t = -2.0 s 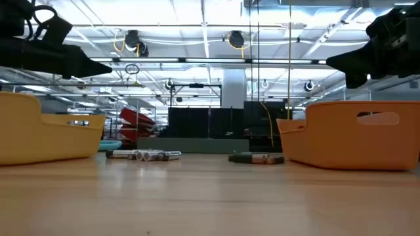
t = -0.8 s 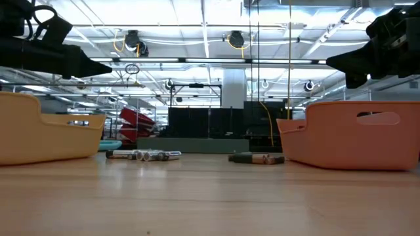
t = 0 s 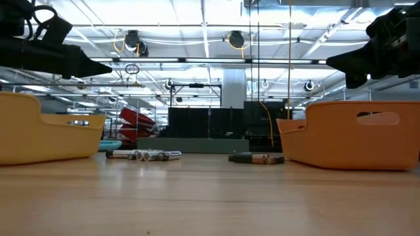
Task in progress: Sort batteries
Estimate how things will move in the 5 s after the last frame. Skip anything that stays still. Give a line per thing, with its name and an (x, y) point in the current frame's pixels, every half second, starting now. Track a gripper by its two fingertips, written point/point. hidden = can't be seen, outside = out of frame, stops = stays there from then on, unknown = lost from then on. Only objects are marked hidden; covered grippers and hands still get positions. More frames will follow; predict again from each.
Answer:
robot's left gripper: (110, 70)/(111, 70) (110, 70)/(111, 70) (110, 67)/(111, 66) (109, 58)/(110, 57) (110, 55)/(110, 54) (109, 46)/(110, 45) (110, 59)/(111, 57) (121, 58)/(121, 57) (148, 67)/(150, 66) (153, 74)/(156, 72) (153, 73)/(156, 70)
robot's right gripper: (328, 61)/(328, 61) (327, 45)/(327, 45) (324, 51)/(324, 51) (326, 42)/(326, 42) (327, 40)/(327, 40) (291, 1)/(290, 3) (229, 33)/(230, 35) (227, 90)/(227, 91) (253, 127)/(251, 126) (255, 143)/(249, 141) (256, 150)/(251, 148)

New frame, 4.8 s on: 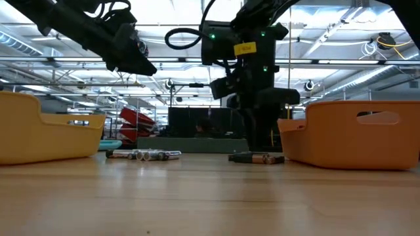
black and copper battery: (252, 156) (252, 156) (252, 156) (252, 156) (247, 155) (259, 123) (270, 91) hidden hidden hidden hidden
black and copper battery: (241, 158) (241, 158) (241, 158) (243, 157) (241, 157) (241, 157) (241, 157) (241, 157) (241, 157) (242, 146) (243, 132)
robot's right gripper: (258, 150)/(252, 148) (255, 154)/(250, 152) (250, 154)/(245, 151) (252, 166)/(247, 163) (247, 165)/(246, 165) (260, 100)/(260, 99) (317, 111)/(310, 109) (232, 92)/(230, 97) (244, 143)/(238, 143) (238, 160)/(239, 159) (239, 169)/(239, 168)

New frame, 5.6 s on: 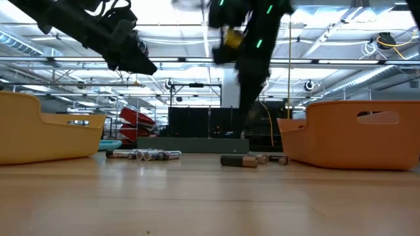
black and copper battery: (239, 161) (234, 162) (229, 163) (224, 164) stops
silver battery: (169, 154) (169, 154) (169, 154) (169, 154) (169, 154) (169, 154) (170, 140) (170, 105) hidden hidden hidden
robot's left gripper: (153, 72)/(156, 69) (162, 77)/(163, 73) (168, 91)/(169, 88) (170, 121)/(169, 121) (168, 141)/(167, 143) (173, 147)/(172, 149) (170, 159)/(170, 160) (179, 110)/(179, 110) (110, 82)/(110, 81) (74, 104)/(73, 103) (120, 127)/(116, 129)
robot's right gripper: (242, 115)/(242, 115) (303, 115)/(303, 114) (279, 87)/(281, 85) (232, 70)/(234, 70) (218, 73)/(221, 73) (218, 75)/(221, 75) (219, 76)/(222, 76) (222, 82)/(226, 81) stops

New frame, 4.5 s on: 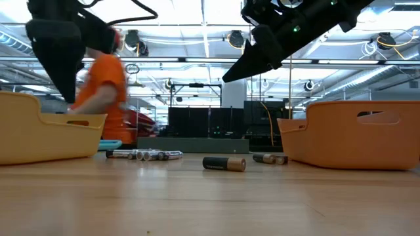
silver battery: (120, 154) (120, 154) (120, 154) (121, 154) (112, 135) (98, 105) hidden hidden hidden hidden hidden
robot's left gripper: (74, 104)/(73, 103) (120, 127)/(116, 129) (117, 152)/(109, 157) (119, 157)/(115, 160) (126, 137)/(125, 137) (54, 99)/(53, 99) (75, 102)/(68, 107) (139, 114)/(138, 117) (171, 125)/(172, 126) (135, 134)/(133, 138) (131, 136)/(123, 140)
robot's right gripper: (223, 79)/(226, 79) (223, 81)/(225, 80) (222, 81)/(225, 80) (223, 81)/(225, 80) (223, 81)/(225, 81) (225, 83)/(227, 82) (225, 81)/(227, 81) (223, 79)/(226, 79) (224, 81)/(227, 81) (228, 87)/(230, 85) (228, 86)/(230, 85)

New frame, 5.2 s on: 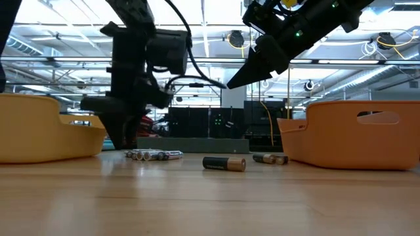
silver battery: (133, 154) (132, 154) (128, 154) (122, 155) (115, 140) (112, 118) hidden hidden hidden hidden hidden
robot's left gripper: (129, 144)/(119, 149) (126, 154)/(117, 158) (125, 155)/(115, 158) (126, 156)/(117, 159) (119, 160)/(119, 160) (83, 106)/(81, 106) (113, 105)/(106, 109) (154, 129)/(152, 134) (152, 141)/(150, 145) (143, 147)/(140, 151) (142, 147)/(140, 151)

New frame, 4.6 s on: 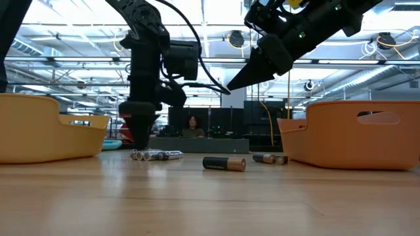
silver battery: (171, 155) (171, 155) (171, 155) (171, 155) (171, 155) (171, 155) (171, 155) (171, 155) (171, 155) (171, 155) (179, 156)
robot's left gripper: (144, 147)/(141, 151) (141, 148)/(139, 151) (142, 149)/(140, 152) (144, 149)/(143, 153) (137, 161)/(136, 162) (133, 148)/(133, 148) (105, 98)/(105, 97) (80, 94)/(76, 95) (153, 111)/(153, 114) (153, 142)/(152, 147) (147, 158)/(144, 163)

